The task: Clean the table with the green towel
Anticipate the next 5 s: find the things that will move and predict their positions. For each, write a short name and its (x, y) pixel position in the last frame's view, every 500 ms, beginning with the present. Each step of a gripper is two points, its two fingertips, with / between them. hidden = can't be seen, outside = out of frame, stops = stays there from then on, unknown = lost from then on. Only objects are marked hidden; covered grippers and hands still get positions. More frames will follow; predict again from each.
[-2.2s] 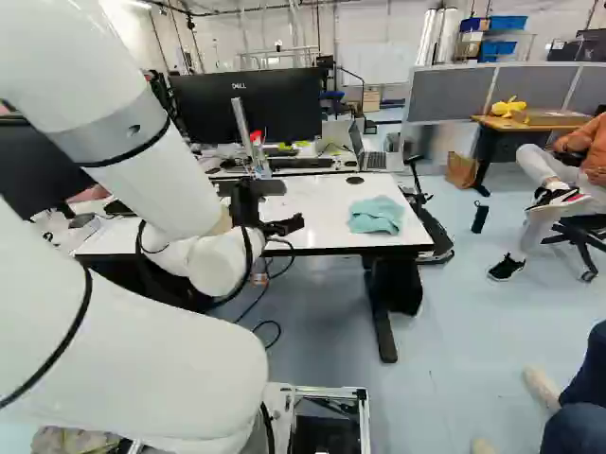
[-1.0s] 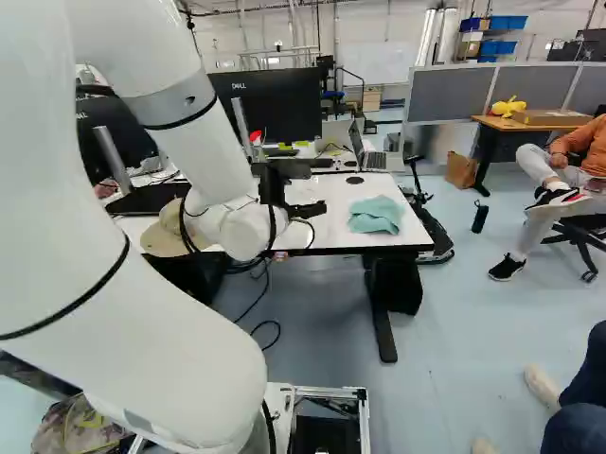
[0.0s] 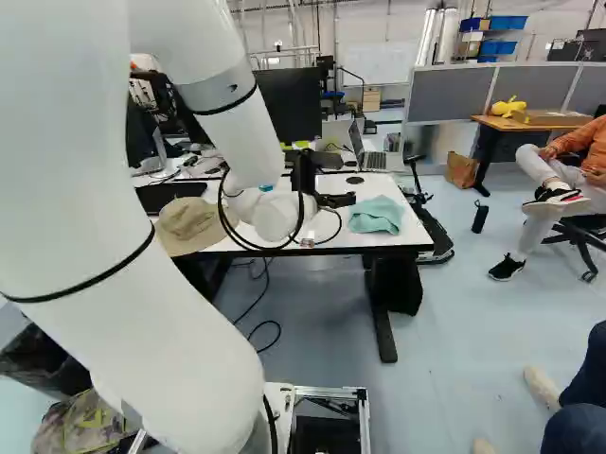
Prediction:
robot's right gripper: (315, 191)/(354, 196) (331, 189)/(369, 195) (346, 186)/(385, 193) (359, 187)/(397, 195) (362, 195)/(399, 203) (359, 204)/(396, 213) (360, 206)/(397, 216) (360, 207)/(397, 216) (363, 207)/(399, 216) (376, 210)/(387, 213) (378, 208)/(385, 210)

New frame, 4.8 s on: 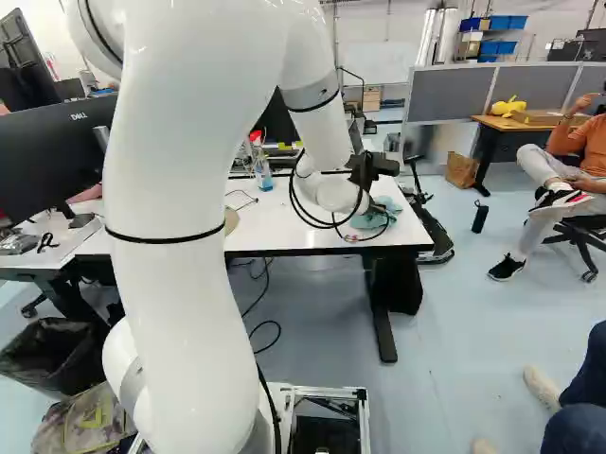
green towel: (375, 212) (372, 204) (365, 193) (355, 183) (346, 176) (336, 173) (326, 174) (318, 175) (317, 180) (317, 184) (317, 185)
robot's right gripper: (378, 211)/(385, 213) (377, 199)/(384, 200) (370, 188)/(376, 189) (360, 179)/(366, 180) (351, 170)/(356, 170) (341, 168)/(346, 168) (330, 169)/(335, 169) (320, 171)/(326, 172) (319, 176)/(324, 176) (319, 180)/(324, 180) (319, 181)/(324, 181)

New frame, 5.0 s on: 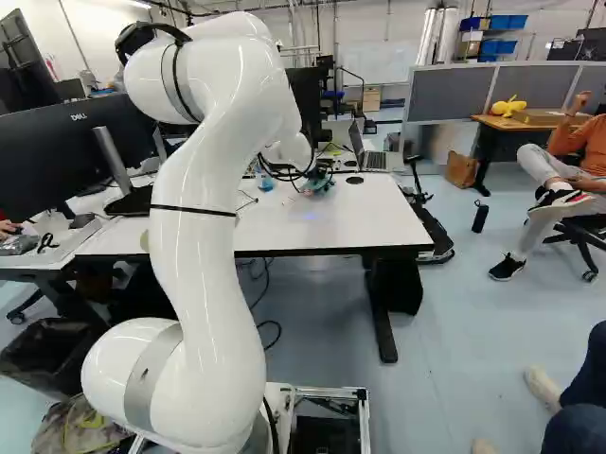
green towel: (317, 185) (317, 187) (317, 188) (317, 188) (317, 188) (313, 187) (304, 187) (294, 190) (287, 194) (289, 198) (292, 201)
robot's right gripper: (319, 181)/(324, 181) (318, 186)/(324, 186) (318, 190)/(323, 190) (318, 189)/(323, 189) (318, 189)/(323, 189) (316, 185)/(321, 186) (305, 185)/(310, 185) (296, 188)/(301, 188) (288, 194)/(294, 194) (281, 199)/(286, 199) (286, 203)/(292, 203)

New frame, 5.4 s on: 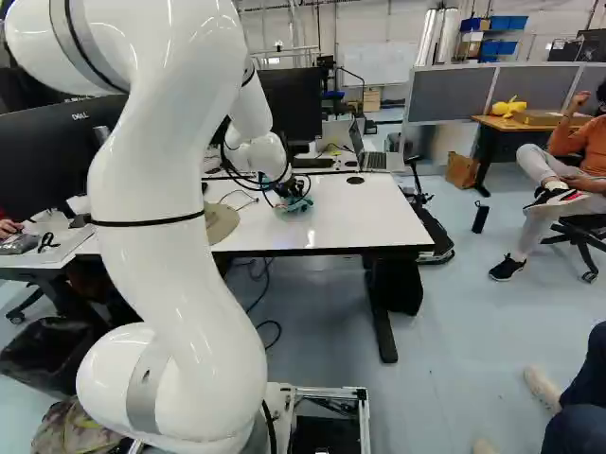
green towel: (294, 204) (305, 200) (313, 195) (312, 191) (304, 189) (294, 191) (287, 196) (288, 200) (295, 202) (306, 198) (315, 194)
robot's right gripper: (296, 203)/(302, 203) (308, 199)/(314, 199) (317, 194)/(322, 194) (315, 189)/(320, 189) (305, 187)/(310, 187) (295, 190)/(300, 190) (288, 195)/(293, 195) (286, 201)/(292, 200) (298, 201)/(303, 201) (309, 198)/(315, 198) (318, 193)/(323, 193)

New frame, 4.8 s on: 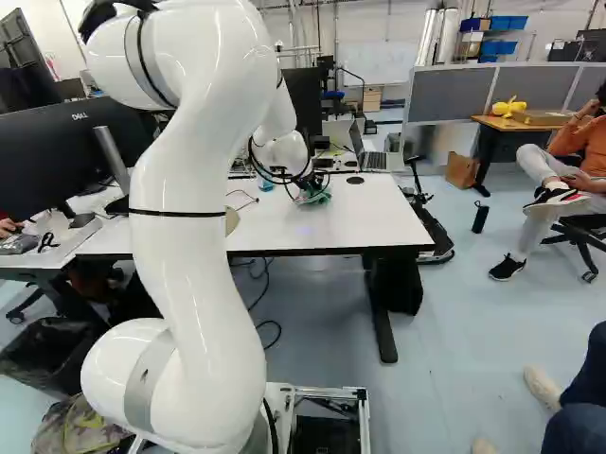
green towel: (312, 196) (318, 190) (317, 189) (309, 192) (298, 200) (296, 200) (304, 194) (313, 186) (314, 184) (310, 187) (309, 188)
robot's right gripper: (315, 195)/(320, 195) (320, 190)/(325, 190) (319, 186)/(324, 186) (312, 191)/(317, 191) (298, 202)/(304, 202) (297, 202)/(303, 202) (308, 194)/(313, 194) (318, 182)/(324, 182) (316, 180)/(321, 181) (311, 184)/(316, 184) (311, 185)/(316, 185)

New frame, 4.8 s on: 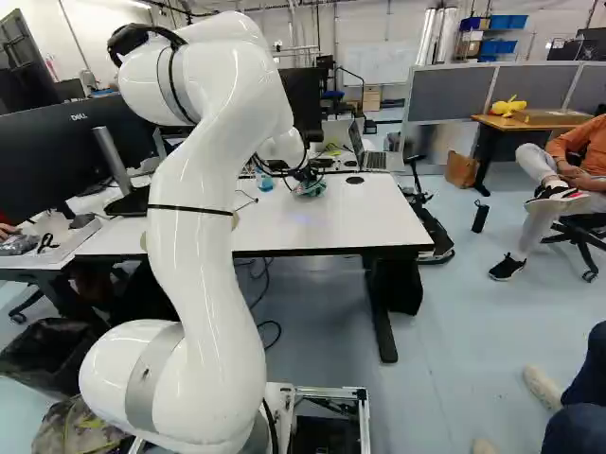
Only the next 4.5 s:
green towel: (310, 188) (309, 189) (309, 189) (307, 189) (301, 190) (295, 191) (296, 195) (305, 195) (310, 190) (299, 189)
robot's right gripper: (311, 185)/(316, 185) (310, 189)/(315, 189) (310, 189)/(315, 189) (310, 189)/(315, 189) (306, 188)/(311, 188) (296, 190)/(301, 190) (296, 194)/(301, 194) (307, 194)/(313, 194) (310, 190)/(315, 190) (300, 189)/(305, 189)

